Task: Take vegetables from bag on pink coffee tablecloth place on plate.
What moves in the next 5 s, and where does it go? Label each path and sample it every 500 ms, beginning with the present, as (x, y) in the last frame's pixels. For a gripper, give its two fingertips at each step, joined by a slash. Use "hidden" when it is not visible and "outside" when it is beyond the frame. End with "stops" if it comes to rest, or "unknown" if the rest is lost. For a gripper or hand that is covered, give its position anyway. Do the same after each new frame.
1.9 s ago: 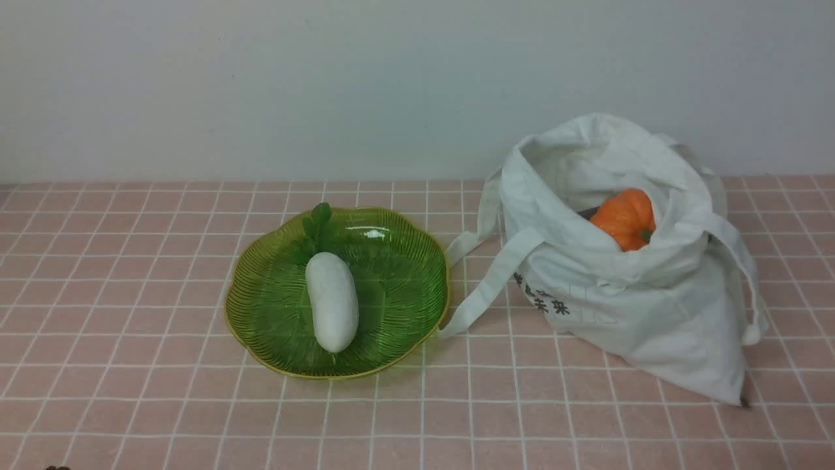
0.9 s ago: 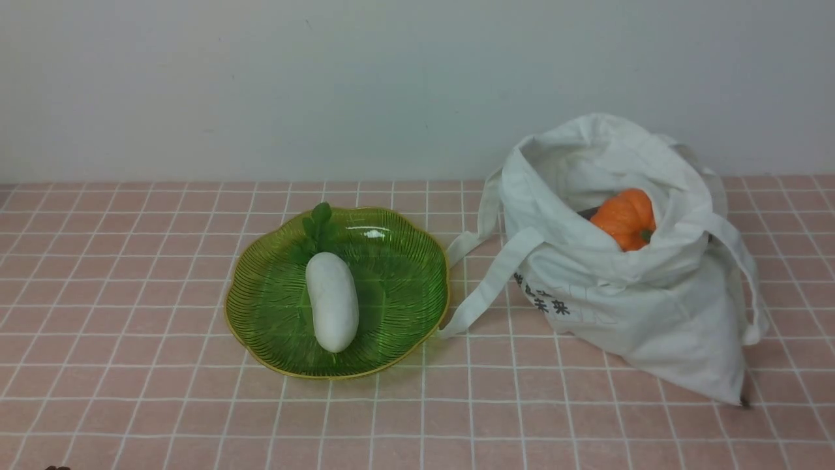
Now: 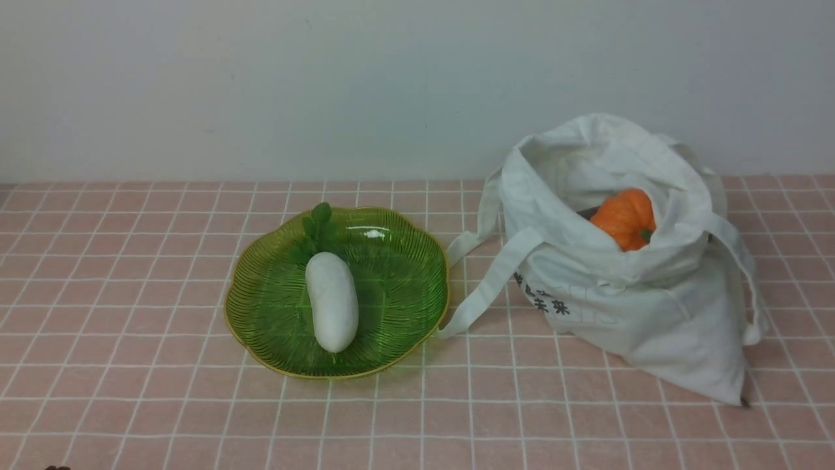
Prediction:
orange pumpkin: (625, 222) (625, 222) (625, 222) (633, 214) (641, 210) (643, 209) (647, 207) (666, 200) (671, 188) (689, 121) (672, 135)
white cloth tote bag: (625, 256) (625, 256) (625, 256) (629, 256) (634, 257) (635, 257) (637, 257) (646, 255) (648, 254) (659, 243) (650, 244)
robot's right gripper: outside (657, 159)/(657, 159) (586, 184)/(593, 183) (588, 219)/(644, 216) (610, 204)/(676, 199) (609, 173)/(671, 182) (610, 188)/(671, 193) (630, 191)/(692, 195) (633, 197)/(675, 198) (664, 118)/(711, 117) (647, 111)/(693, 113)

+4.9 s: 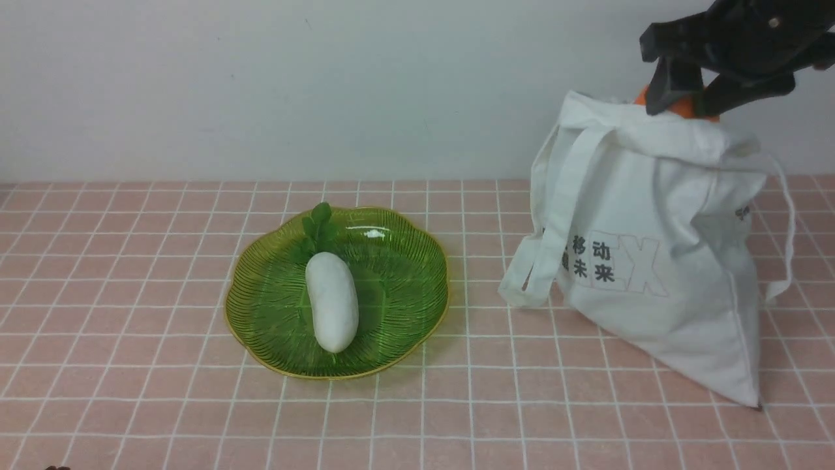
orange pumpkin: (678, 111) (646, 229) (626, 271) (628, 252) (620, 250) (610, 245) (596, 139) (435, 212) (385, 281) (380, 303) (380, 303)
white cloth tote bag: (654, 239) (636, 264) (626, 273) stops
robot's right gripper: (657, 102)/(704, 104) (621, 234)/(663, 233) (599, 275)/(642, 267) (599, 232)/(666, 227) (631, 225)/(684, 224) (628, 240)/(633, 239) (649, 127)/(654, 127) (451, 169)/(455, 168) (403, 267)/(421, 261) (439, 203)/(460, 195) outside

